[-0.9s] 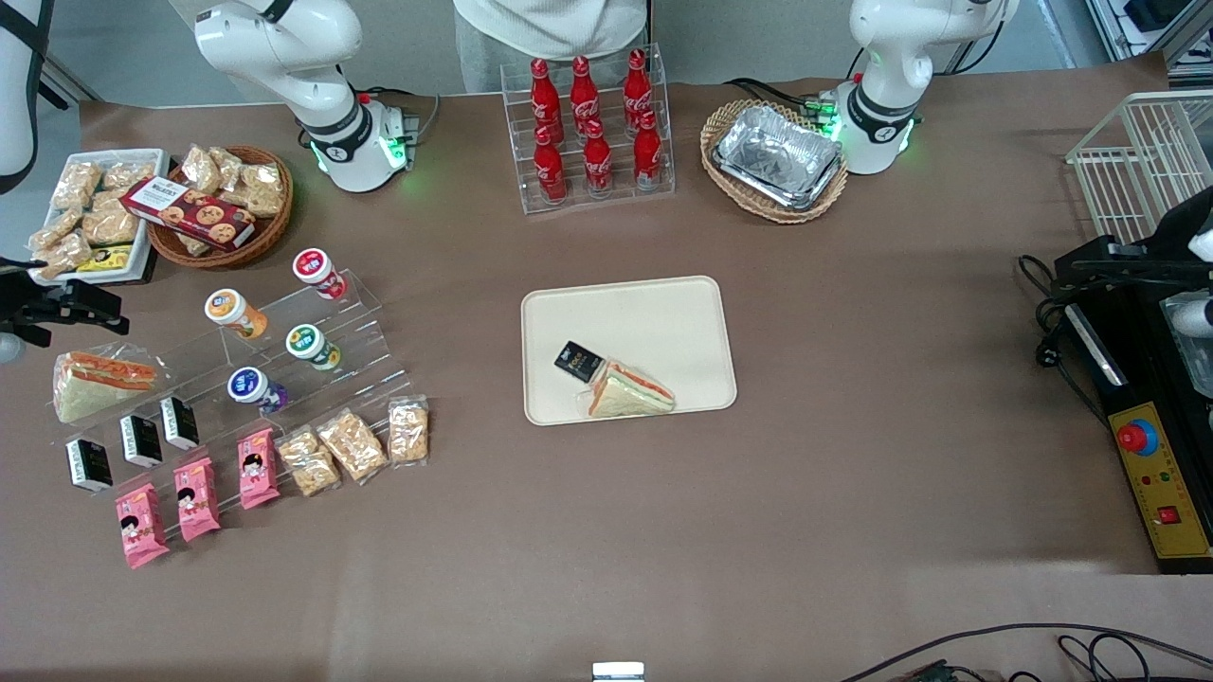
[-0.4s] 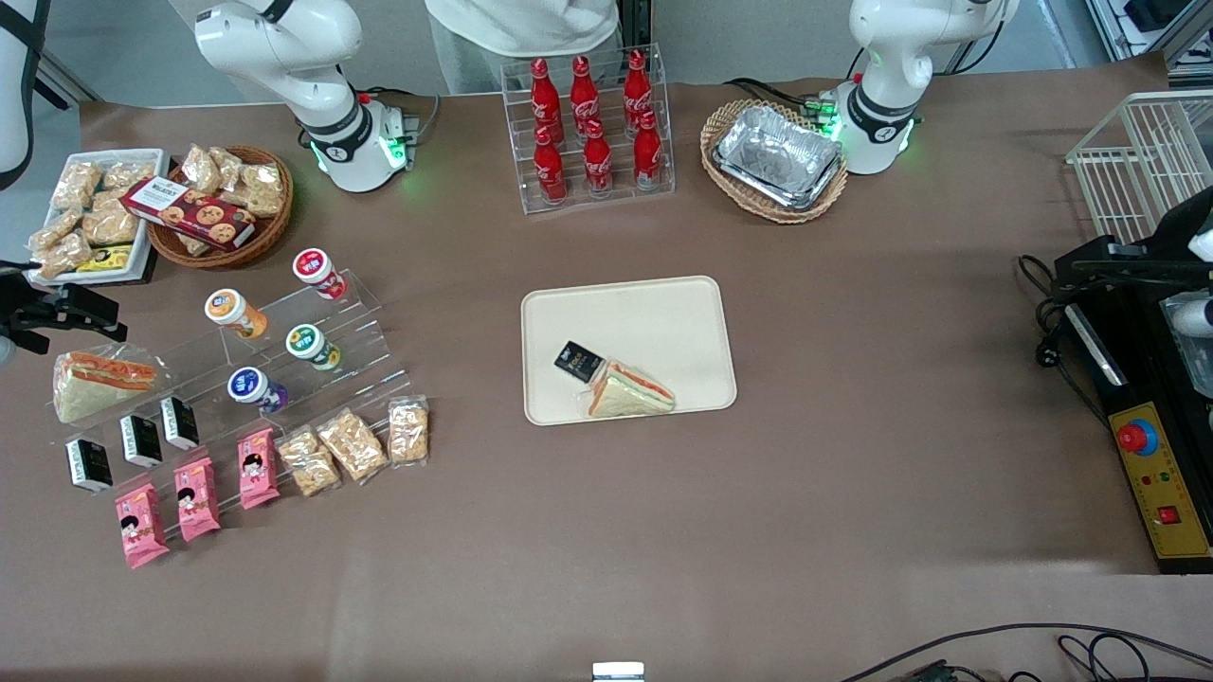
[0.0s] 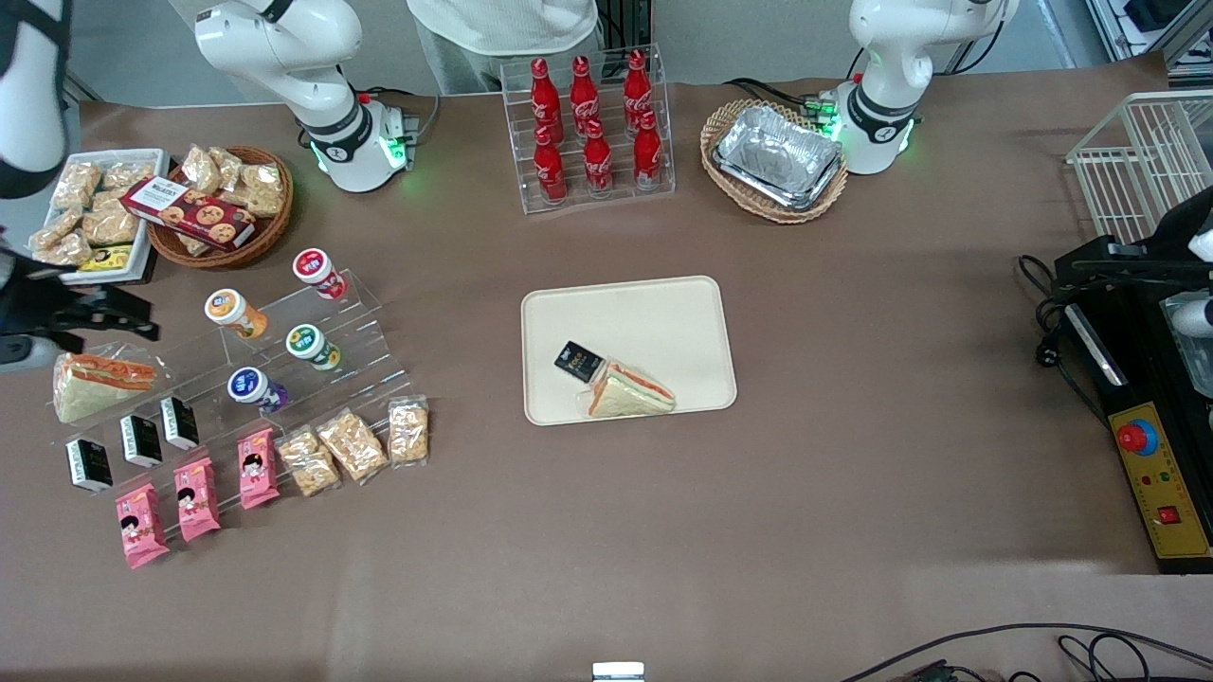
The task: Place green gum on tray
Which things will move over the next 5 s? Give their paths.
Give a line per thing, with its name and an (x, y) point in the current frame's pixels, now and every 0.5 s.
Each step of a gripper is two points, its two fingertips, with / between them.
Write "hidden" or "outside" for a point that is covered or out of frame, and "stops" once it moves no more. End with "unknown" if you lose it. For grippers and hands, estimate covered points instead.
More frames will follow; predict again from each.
green-lidded gum bottle: (313, 347) (313, 347) (313, 347) (313, 347) (313, 347) (313, 347) (313, 347) (303, 342) (248, 315) (209, 287) (264, 275)
gripper: (91, 346)/(160, 334) (185, 289)/(248, 279) (223, 275)/(284, 267) (251, 305)/(307, 298) (280, 337)/(332, 332) (285, 344)/(335, 339) (298, 347)/(329, 344) (293, 348)/(325, 345) (218, 304)/(255, 301) (172, 282)/(213, 278) (164, 282)/(206, 278)

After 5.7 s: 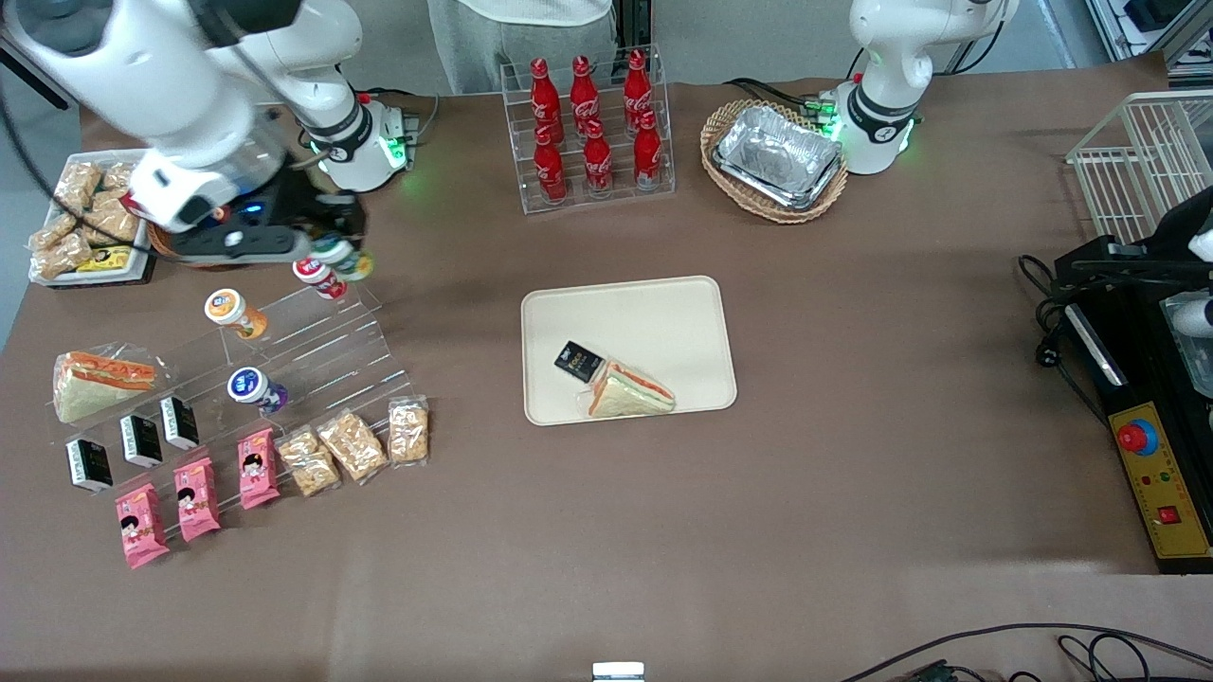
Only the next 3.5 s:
green-lidded gum bottle: (341, 258) hidden hidden hidden hidden hidden (542, 318) (542, 318)
gripper: (319, 244)/(360, 243) (446, 249)/(485, 251) (510, 299)/(545, 301) (527, 303)/(557, 303) (530, 314)/(559, 313) (528, 318)/(567, 317) (495, 314)/(547, 315) (346, 320)/(407, 320)

